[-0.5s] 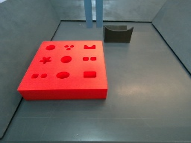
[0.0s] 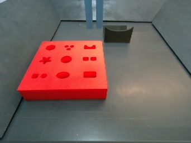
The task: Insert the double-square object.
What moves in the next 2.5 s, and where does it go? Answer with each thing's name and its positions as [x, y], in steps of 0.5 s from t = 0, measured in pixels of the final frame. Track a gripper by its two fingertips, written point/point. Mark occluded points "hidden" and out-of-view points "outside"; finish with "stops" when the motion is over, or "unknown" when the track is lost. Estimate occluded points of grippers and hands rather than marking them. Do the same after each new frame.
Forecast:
blue double-square peg: [94, 1] [91, 9] [89, 22] [87, 35] [89, 41] [91, 47]
gripper: outside outside [96, 8]/[80, 8] [94, 23]/[79, 23] [96, 26]/[82, 26] [98, 39]/[85, 39]

